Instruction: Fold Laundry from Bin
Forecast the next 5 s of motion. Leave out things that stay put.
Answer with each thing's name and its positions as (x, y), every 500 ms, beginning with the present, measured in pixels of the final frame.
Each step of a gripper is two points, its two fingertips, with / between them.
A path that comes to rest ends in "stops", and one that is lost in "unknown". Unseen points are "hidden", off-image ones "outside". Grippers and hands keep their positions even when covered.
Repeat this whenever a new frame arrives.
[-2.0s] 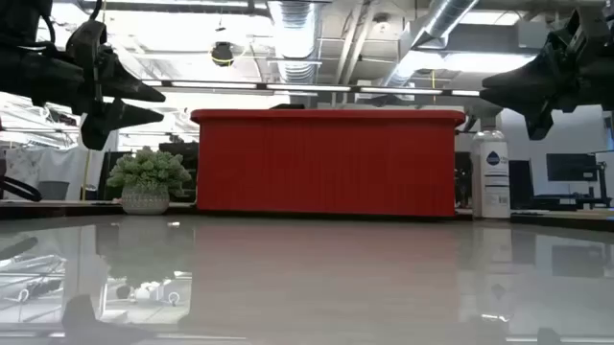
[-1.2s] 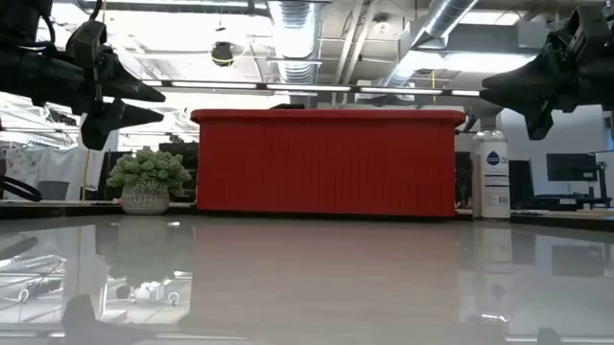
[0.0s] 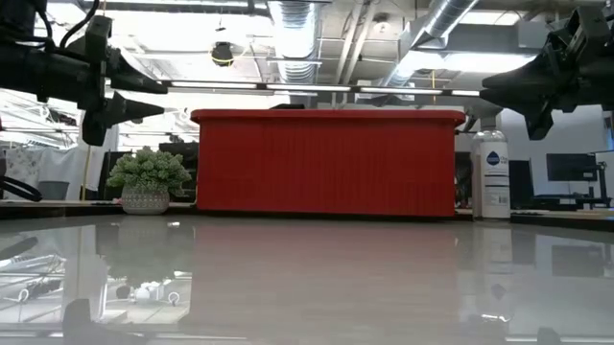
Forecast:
robot's left gripper: (164, 106)/(167, 89) (162, 111)/(166, 95) (175, 35)/(175, 15) outside (313, 48)/(318, 39) (316, 107)/(316, 106) (305, 116)/(302, 114) (296, 120)/(292, 118) (302, 125)/(296, 123) (299, 138)/(297, 139) (304, 115)/(304, 115)
robot's right gripper: (477, 98)/(475, 108) (475, 98)/(473, 108) (484, 39)/(483, 51) outside/(499, 17) (496, 4)/(495, 27) (494, 9)/(493, 32) (491, 17)/(491, 39) (491, 18)/(491, 40) (490, 21)/(490, 42) (490, 24)/(491, 45) (468, 24)/(476, 39)

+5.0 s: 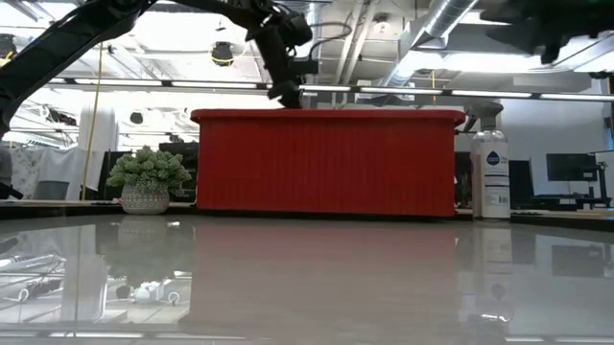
dark blue jeans: (319, 150) (320, 147) (322, 141) (323, 136) (325, 132) (326, 135) (330, 136) stops
robot's left gripper: (304, 115)/(304, 115) (303, 108)/(303, 108) (297, 84)/(297, 84) (296, 76)/(296, 76) (297, 76)/(297, 76) (304, 72)/(304, 72) (316, 49)/(320, 46) (344, 73)/(340, 77) (331, 101)/(328, 106) (326, 108)/(322, 112) (317, 127)/(317, 127)
robot's right gripper: (468, 24)/(476, 39) (397, 52)/(412, 53) (363, 81)/(375, 79) (370, 97)/(376, 95) (353, 112)/(360, 109) (359, 112)/(360, 112) (363, 108)/(364, 108) (365, 95)/(366, 95) stops

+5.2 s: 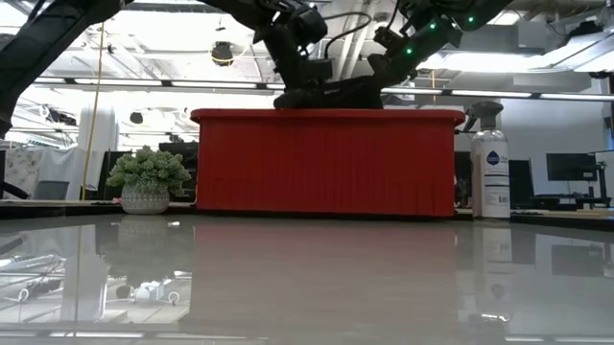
dark blue jeans: (331, 134) (333, 109) (336, 77) (315, 48) (305, 34) (307, 43) (304, 50) (292, 51) (280, 57) (264, 80) (243, 114)
robot's left gripper: (318, 119)/(318, 119) (318, 58)/(318, 58) outside outside outside outside outside outside outside outside (59, 85)/(59, 80)
robot's right gripper: (363, 94)/(364, 94) (370, 51)/(371, 51) (375, 8)/(376, 8) outside outside outside outside outside outside outside (373, 80)/(366, 91)

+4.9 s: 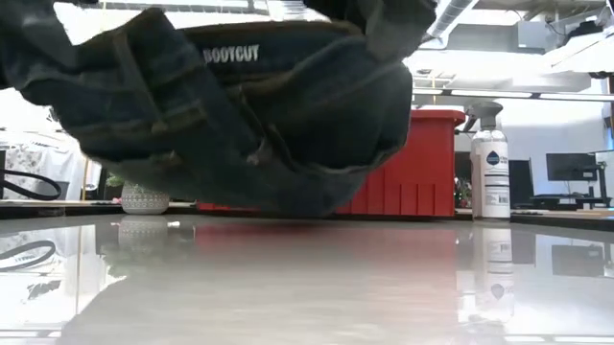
dark blue jeans: (245, 110) (237, 132) (234, 157) (251, 190) (251, 190) (251, 190) (253, 189) (260, 181) (264, 168) (247, 163) (246, 184)
robot's left gripper: (67, 75)/(67, 73) (31, 41)/outside (159, 93)/(166, 55) (196, 92)/(210, 64) (213, 87)/(230, 63) (213, 89)/(230, 64) (212, 90)/(228, 66) (211, 91)/(227, 66) (209, 93)/(226, 65) (154, 74)/(161, 40) (147, 46)/(154, 13)
robot's right gripper: (367, 70)/(363, 75) (383, 43)/(354, 98) outside/(316, 13) outside/(381, 18) (318, 61)/(329, 74) (312, 107)/(327, 116) (314, 120)/(317, 123) (317, 50)/(318, 50) outside outside outside

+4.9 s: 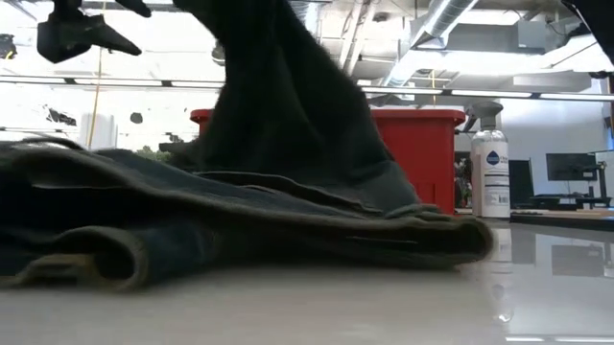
dark blue jeans: (245, 182) (253, 194) (247, 196) (245, 196) (245, 196) (248, 196) (273, 192) (283, 196) (302, 201) (294, 203) (293, 203)
robot's left gripper: (145, 47)/(152, 13) (148, 54)/(156, 24) (156, 59)/(164, 28) (158, 64)/(168, 34) (160, 63)/(171, 34) (162, 62)/(173, 34) (161, 62)/(172, 32) (157, 62)/(168, 31) outside outside (149, 50)/(134, 17)
robot's right gripper: outside outside (310, 6)/(309, 17) (302, 100)/(312, 107) (303, 108)/(304, 109) (304, 19)/(305, 20) outside outside outside (267, 8)/(276, 18) (381, 94)/(390, 94)

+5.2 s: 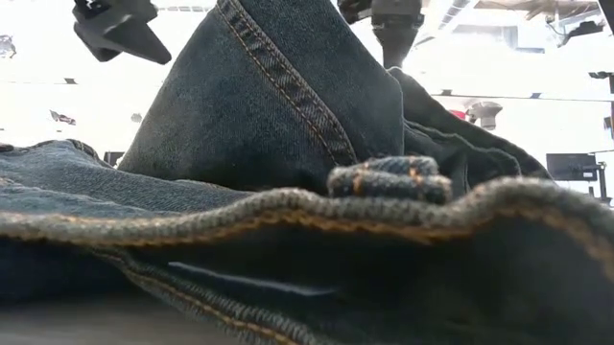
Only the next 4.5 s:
dark blue jeans: (293, 203) (293, 203) (293, 203) (260, 197) (182, 177) (164, 169) (163, 168) (175, 168) (191, 169) (206, 170)
robot's left gripper: (170, 51)/(152, 5) (74, 106)/(76, 87) (12, 157)/(24, 145) outside outside outside outside outside outside outside
robot's right gripper: (391, 92)/(390, 92) (390, 94)/(383, 94) (390, 99)/(385, 100) (398, 95)/(390, 97) (398, 29)/(382, 34) (336, 113)/(324, 116) (336, 175)/(325, 178) (325, 196)/(315, 196) (348, 212)/(347, 212) (480, 158)/(480, 158)

